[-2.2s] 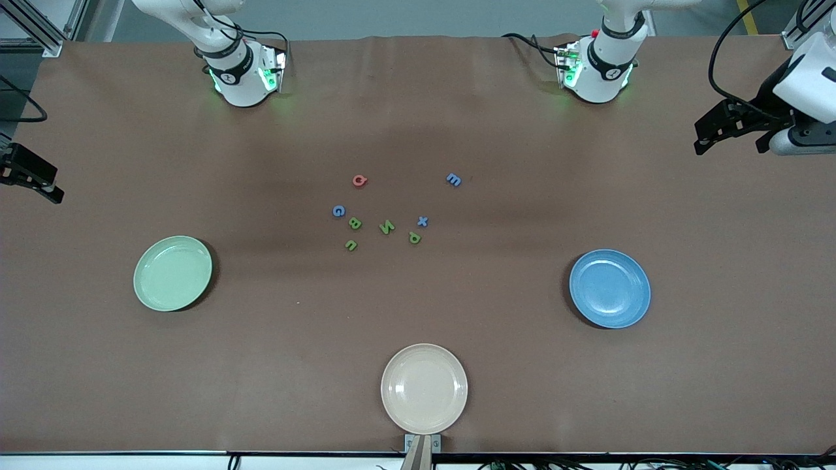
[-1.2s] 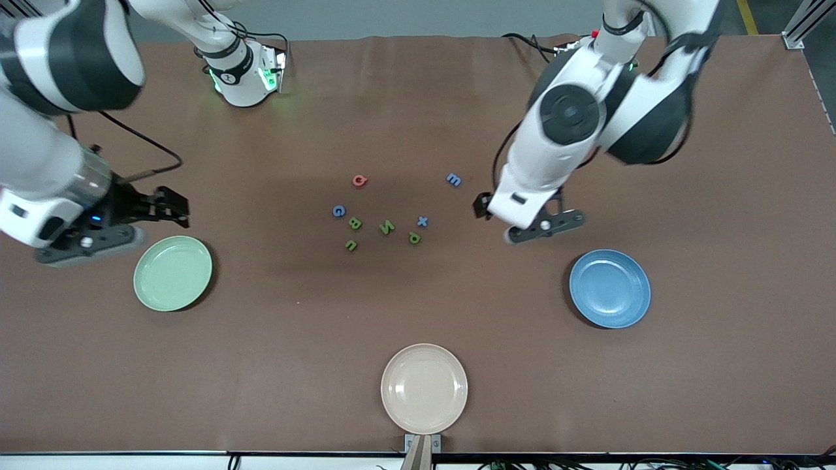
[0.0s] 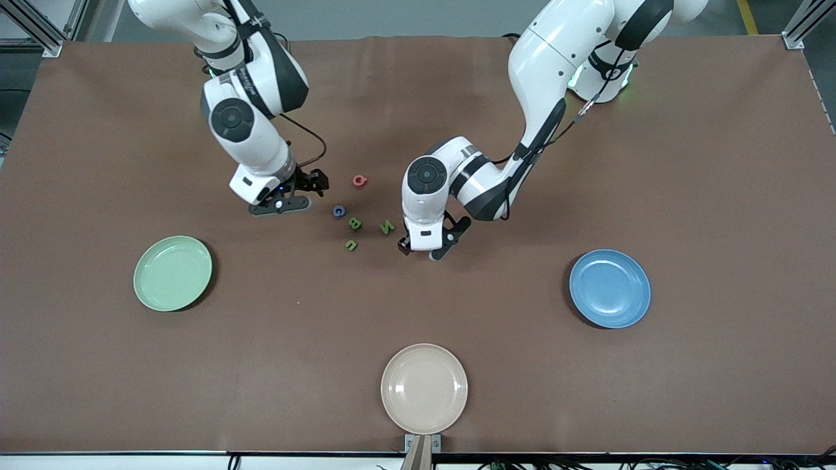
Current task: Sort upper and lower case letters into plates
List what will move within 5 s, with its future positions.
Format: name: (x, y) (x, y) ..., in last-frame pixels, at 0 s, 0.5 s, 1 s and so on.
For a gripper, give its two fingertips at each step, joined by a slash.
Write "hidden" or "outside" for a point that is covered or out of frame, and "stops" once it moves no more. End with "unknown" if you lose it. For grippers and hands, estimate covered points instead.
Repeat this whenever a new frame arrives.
robot's left gripper: (411, 249)/(429, 229) (409, 249)/(424, 233) (408, 245)/(420, 232) (411, 248)/(418, 241) (478, 279)/(486, 271) (574, 302)/(582, 294) (599, 293)/(607, 285) (592, 295)/(611, 277) (488, 274)/(515, 247) (401, 276)/(417, 246) (367, 271)/(369, 242)
robot's right gripper: (283, 199)/(319, 194) (306, 205)/(340, 200) (313, 212)/(345, 208) (320, 212)/(351, 207) (326, 214)/(348, 210) (334, 214)/(347, 212) (333, 214)/(345, 212) (274, 221)/(287, 218) (194, 242)/(207, 238) (174, 249)/(187, 245) (177, 250)/(189, 247)

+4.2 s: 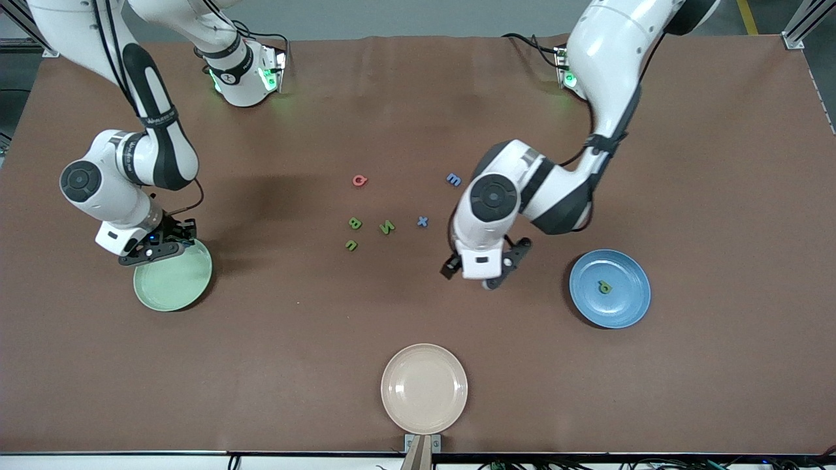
robot's left gripper: (452, 270)/(476, 242) (381, 274)/(391, 244) (362, 265)/(360, 236) (348, 257)/(342, 229) (349, 259)/(343, 236) (350, 258)/(344, 237) (349, 256)/(344, 237) (348, 253)/(344, 237) (346, 250)/(344, 241) (343, 260)/(341, 251) (404, 298)/(404, 288)
robot's right gripper: (178, 246)/(191, 242) (177, 249)/(189, 246) (176, 252)/(189, 248) (159, 259)/(191, 250) (142, 252)/(179, 239) (161, 248)/(198, 233) (184, 239)/(222, 227) (192, 236)/(230, 225) (192, 236)/(231, 225) (194, 235)/(233, 224) (265, 216)/(304, 210)

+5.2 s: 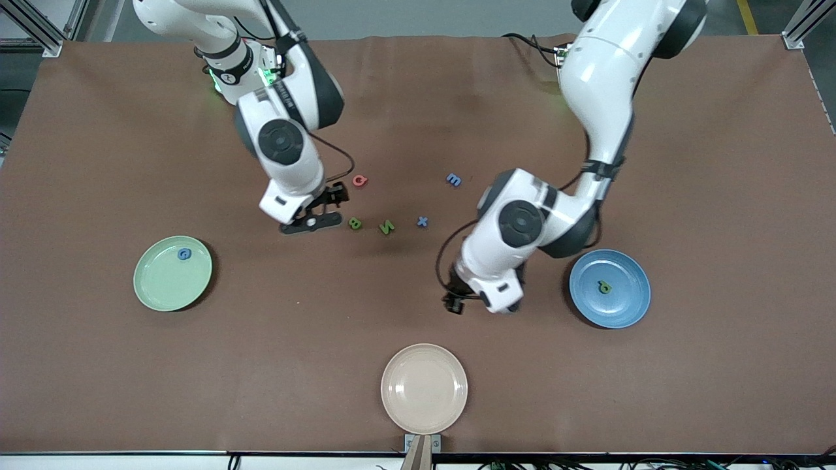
blue letter m: (453, 180) (453, 180) (453, 180) (453, 180) hidden hidden hidden hidden (453, 180) (456, 184) (463, 196)
robot's left gripper: (448, 301)/(450, 290) (567, 299)/(572, 290) (602, 288)/(609, 281) (599, 295)/(617, 277) (533, 277)/(556, 252) (462, 244)/(483, 219) (440, 209)/(459, 186) (444, 192)/(461, 169) (445, 186)/(460, 164) (447, 189)/(460, 170) (450, 188)/(456, 178)
robot's right gripper: (301, 211)/(338, 204) (353, 212)/(386, 199) (369, 220)/(398, 206) (369, 233)/(396, 219) (376, 234)/(400, 220) (378, 233)/(397, 223) (383, 231)/(393, 225) (328, 232)/(338, 224) (222, 251)/(231, 242) (190, 268)/(199, 259) (181, 272)/(191, 264)

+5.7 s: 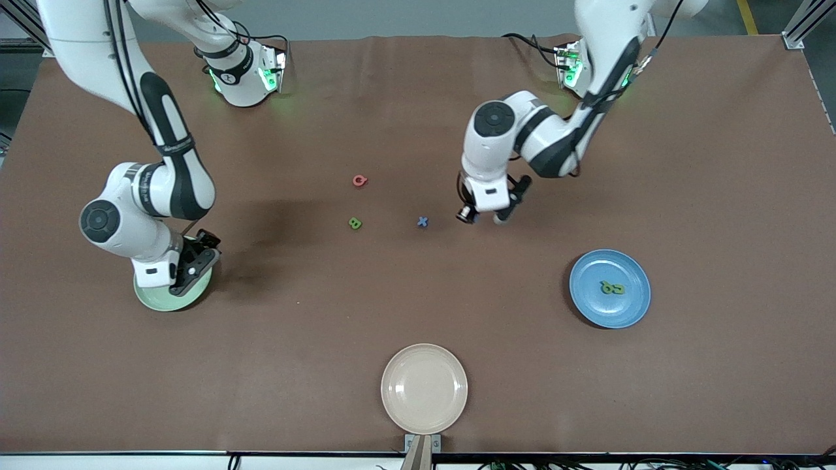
blue letter m: (473, 213) hidden hidden hidden hidden (606, 304) stops
robot's left gripper: (467, 219)/(472, 212) (548, 269)/(555, 261) (610, 290)/(618, 284) (613, 298)/(624, 289) (587, 304)/(613, 282) (502, 275)/(527, 252) (439, 247)/(459, 220) (421, 241)/(434, 213) (420, 239)/(429, 211) (418, 236)/(425, 212) (419, 232)/(423, 220)
robot's right gripper: (193, 277)/(216, 253) (245, 271)/(267, 242) (307, 245)/(330, 219) (337, 236)/(359, 211) (341, 238)/(362, 215) (346, 235)/(364, 215) (349, 234)/(359, 223) (350, 233)/(358, 225) (305, 239)/(313, 232) (209, 260)/(216, 252) (157, 269)/(166, 262)

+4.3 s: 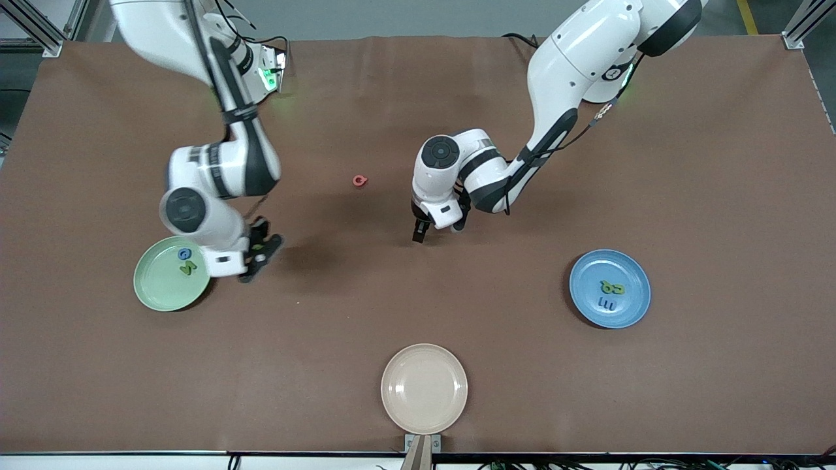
robot's left gripper: (418, 238)/(426, 212) (419, 235)/(425, 216) (419, 232)/(422, 223) (449, 272)/(453, 264) (527, 309)/(532, 300) (591, 316)/(597, 308) (599, 311)/(613, 292) (615, 313)/(645, 286) (669, 285)/(713, 265) (688, 255)/(738, 238) (707, 232)/(759, 221)
robot's right gripper: (257, 253)/(264, 245) (171, 266)/(179, 258) (155, 275)/(163, 268) (149, 287)/(175, 263) (190, 266)/(219, 247) (246, 229)/(281, 222) (322, 195)/(356, 196) (341, 182)/(373, 181) (340, 181)/(371, 181) (346, 177)/(376, 177) (349, 178)/(375, 178)

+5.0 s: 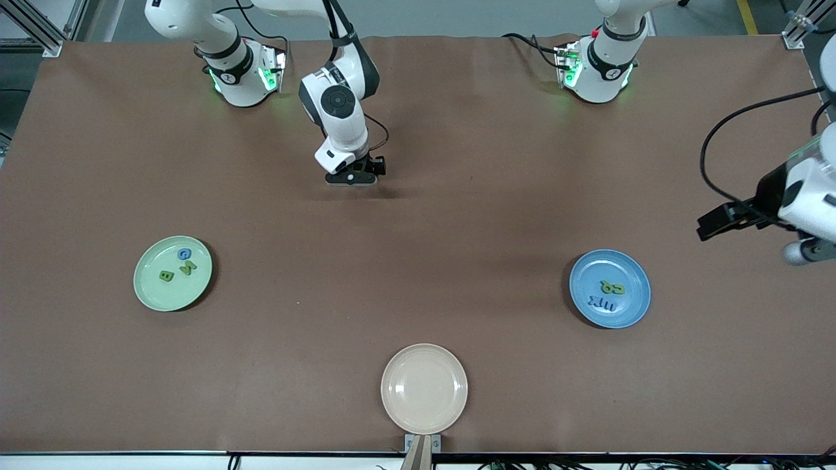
red letter Q: hidden hidden hidden hidden hidden hidden (179, 262) (180, 271) (180, 282) stops
robot's left gripper: (703, 235)/(755, 223) (720, 181)/(776, 174) (725, 168)/(783, 165) (716, 162)/(773, 160) (706, 157)/(764, 157) (705, 155)/(763, 155) (705, 155)/(762, 155) (707, 160)/(765, 160) (708, 160)/(766, 160) (707, 160)/(765, 160) (697, 158)/(756, 159)
robot's right gripper: (349, 178)/(375, 178) (353, 179)/(371, 179) (354, 179)/(370, 179) (351, 183)/(365, 183) (303, 204)/(319, 201) (193, 237)/(209, 230) (161, 253)/(177, 247) (167, 275)/(182, 269) (162, 284)/(191, 273) (185, 260)/(219, 254) (140, 212)/(181, 206)

